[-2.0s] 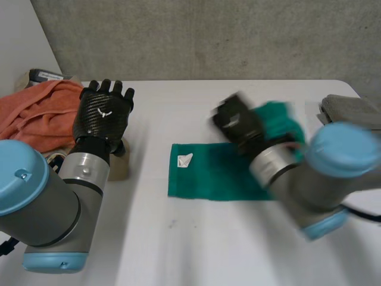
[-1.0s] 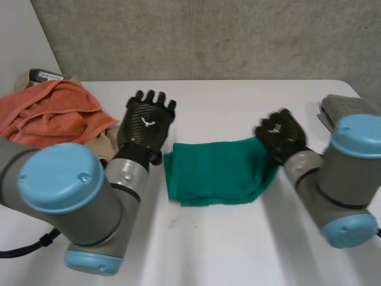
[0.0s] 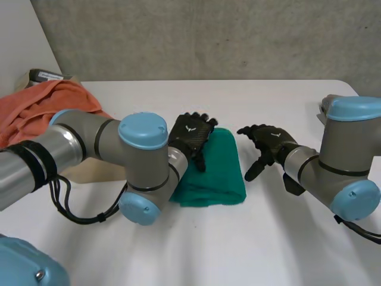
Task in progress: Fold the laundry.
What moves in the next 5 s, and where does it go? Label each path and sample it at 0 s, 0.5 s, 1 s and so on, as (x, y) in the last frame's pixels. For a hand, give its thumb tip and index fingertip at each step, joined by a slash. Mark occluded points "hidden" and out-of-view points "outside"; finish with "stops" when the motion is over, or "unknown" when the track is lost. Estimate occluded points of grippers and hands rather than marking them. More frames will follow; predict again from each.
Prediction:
green towel: (204, 169) (202, 169) (202, 169) (202, 169) (201, 169) (201, 168) (198, 158) (255, 87) (331, 83) (356, 109) (356, 109)
left robot hand: (202, 169)/(215, 122) (179, 173)/(188, 130) (187, 174)/(197, 132) (190, 175)/(204, 128) (184, 170)/(202, 117) (181, 170)/(201, 116) (182, 169)/(201, 116) (192, 155)/(213, 98) (203, 155)/(227, 97) (218, 168)/(250, 105) (191, 129)/(217, 57)
right robot hand: (248, 178)/(239, 132) (235, 183)/(217, 138) (234, 182)/(218, 136) (229, 192)/(213, 143) (219, 209)/(200, 158) (212, 210)/(195, 158) (211, 183)/(198, 146) (275, 101)/(264, 73) (355, 97)/(351, 73) outside outside

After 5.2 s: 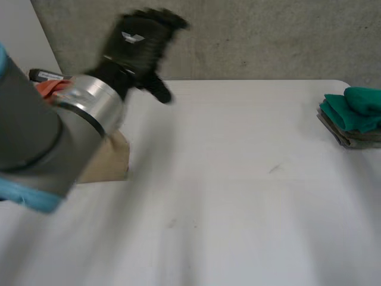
orange towel: (52, 116) (54, 117) (135, 155) (215, 192) (212, 192) (208, 192) (217, 186) (226, 180) (232, 167) (224, 150) (216, 167)
left robot hand: (167, 99)/(186, 25) (64, 127)/(70, 89) (138, 140)/(152, 88) (211, 153)/(235, 86) (155, 192)/(174, 140) (100, 231)/(113, 194) (94, 198)/(105, 169) (91, 189)/(107, 158) (112, 228)/(145, 167) (148, 147)/(165, 108) (143, 158)/(155, 135)
right robot hand: outside (262, 192)/(232, 138) (292, 172)/(270, 114) (322, 151)/(308, 89) (261, 173)/(243, 127) (201, 194)/(177, 164) (292, 182)/(264, 154) (355, 159)/(327, 133) (311, 87)/(297, 60) (318, 31)/(310, 7) (333, 72)/(323, 52)

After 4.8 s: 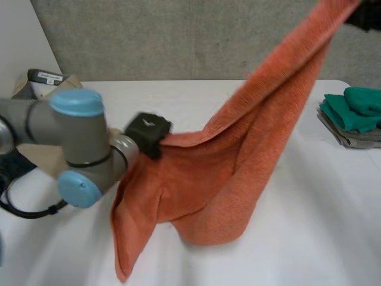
orange towel: (226, 152) (199, 191) (240, 51) (202, 150) (213, 157) (213, 157) (213, 157) (213, 157) (213, 157) (219, 173) (225, 190)
khaki shorts: (65, 130) (65, 130) (65, 130) (63, 129) (63, 129) (63, 129) (63, 129) (63, 129) (63, 129) (61, 136) (59, 142)
left robot hand: (156, 155)/(167, 133) (124, 162)/(137, 138) (114, 53)/(120, 33) (135, 184)/(149, 153) (100, 198)/(120, 152) (104, 198)/(120, 163) (106, 188)/(122, 157) (108, 191)/(125, 159) (110, 183)/(122, 154) (99, 204)/(117, 174) (88, 225)/(112, 194)
right robot hand: (351, 21)/(348, 3) (305, 148)/(286, 125) (339, 38)/(334, 26) (325, 157)/(312, 130) (343, 164)/(330, 138) (337, 170)/(324, 143) (335, 175)/(322, 147) (334, 176)/(321, 149) (333, 178)/(320, 150) (348, 191)/(333, 166) (362, 204)/(346, 181)

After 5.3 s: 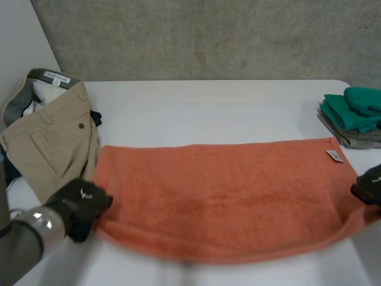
orange towel: (229, 200) (231, 77) (221, 112) (233, 183) (233, 170) (233, 164) (232, 163) (232, 163) (231, 163) (230, 165) (228, 167)
left robot hand: (82, 238)/(108, 206) (86, 94)/(97, 68) (105, 131)/(111, 105) (92, 233)/(113, 200) (116, 177)/(127, 150) (127, 146)/(136, 113) (124, 131)/(135, 98) (131, 140)/(144, 105) (139, 160)/(154, 113) (146, 159)/(162, 107) (152, 153)/(168, 100)
right robot hand: (370, 212)/(354, 191) (366, 77)/(360, 55) (340, 124)/(329, 100) (371, 200)/(356, 182) (343, 152)/(333, 132) (329, 126)/(323, 94) (321, 122)/(312, 81) (328, 137)/(316, 93) (349, 166)/(337, 139) (322, 171)/(305, 140) (282, 170)/(259, 130)

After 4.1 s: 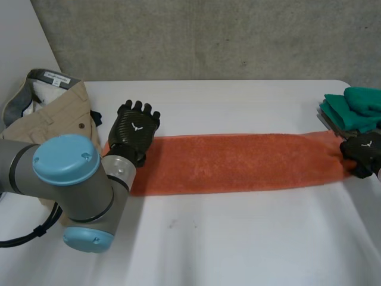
orange towel: (231, 163) (229, 166) (228, 168) (224, 169) (215, 166) (206, 171) (202, 176) (200, 174) (198, 165) (195, 151) (283, 60)
left robot hand: (141, 164)/(157, 114) (147, 158)/(163, 106) (153, 152)/(170, 98) (157, 150)/(173, 95) (149, 167)/(165, 111) (171, 149)/(185, 93) (172, 190)/(184, 143) (176, 174)/(192, 119) (178, 159)/(197, 99) (178, 157)/(197, 97) (194, 131)/(219, 62)
right robot hand: (354, 173)/(342, 149) (314, 171)/(296, 138) (274, 169)/(250, 128) (238, 168)/(210, 123) (217, 170)/(198, 141) (232, 162)/(219, 112) (240, 183)/(226, 136) (226, 207)/(203, 160) (217, 199)/(193, 158) (214, 169)/(196, 141) (287, 55)/(279, 24)

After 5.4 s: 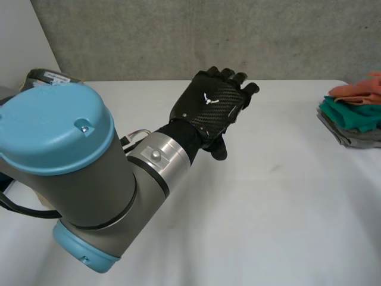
khaki shorts: (61, 150) (61, 150) (61, 150) (62, 148) (84, 143) (170, 162) (168, 170) (168, 170) (189, 159) (245, 175) (265, 181)
left robot hand: (221, 157)/(256, 88) (222, 164)/(259, 94) (180, 130)/(209, 55) (55, 140)/(70, 101) (97, 138)/(108, 111) (237, 167)/(256, 125) (144, 145)/(154, 83) (101, 165)/(107, 110) (101, 155)/(106, 96) (119, 161)/(127, 108) (126, 161)/(135, 108)
right robot hand: outside outside outside (290, 171)/(261, 116) (300, 194)/(273, 141) (324, 162)/(314, 101) (282, 155)/(248, 97) (198, 198)/(163, 161) (283, 168)/(261, 142) (307, 155)/(282, 103) (239, 207)/(226, 148)

